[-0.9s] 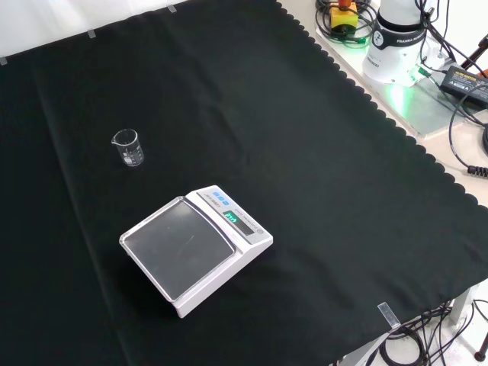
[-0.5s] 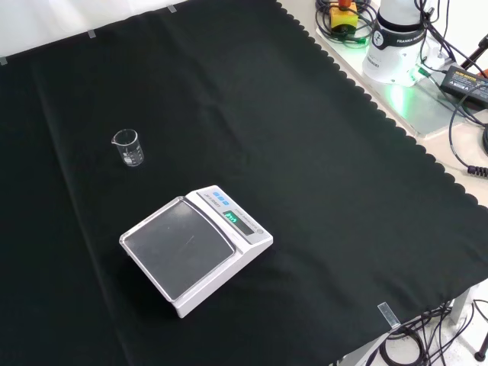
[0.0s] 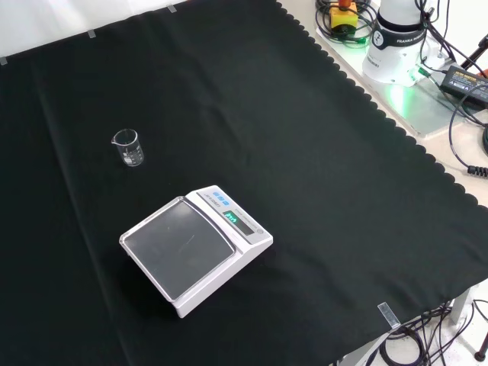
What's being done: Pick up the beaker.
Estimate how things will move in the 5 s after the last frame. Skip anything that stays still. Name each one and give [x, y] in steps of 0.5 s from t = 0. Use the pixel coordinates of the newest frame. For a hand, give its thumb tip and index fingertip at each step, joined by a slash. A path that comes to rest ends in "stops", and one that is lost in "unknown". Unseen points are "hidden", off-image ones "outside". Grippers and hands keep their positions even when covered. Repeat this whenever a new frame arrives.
five-fingered robot hand: outside outside [202, 18]/[137, 0] [160, 61]/[95, 45] [145, 91]/[82, 79] [145, 111]/[87, 104] [140, 122]/[85, 115] [136, 135]/[87, 129] [133, 148]/[88, 144] [140, 156]/[95, 151] [145, 156]/[97, 149]

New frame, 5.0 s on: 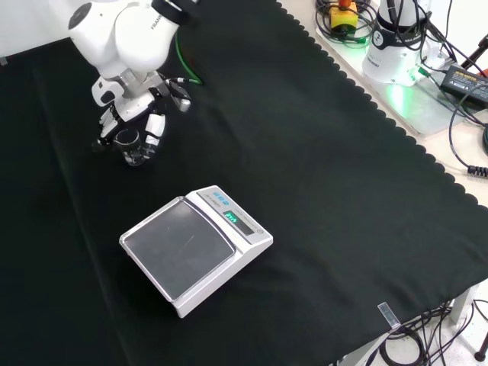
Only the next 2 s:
clear glass beaker: [130, 148] [132, 147] [140, 120] [148, 93] [156, 66]
five-fingered robot hand: [145, 156]/[97, 149] [146, 153]/[111, 144] [156, 126]/[118, 117] [166, 99]/[126, 90] [177, 72]/[133, 63]

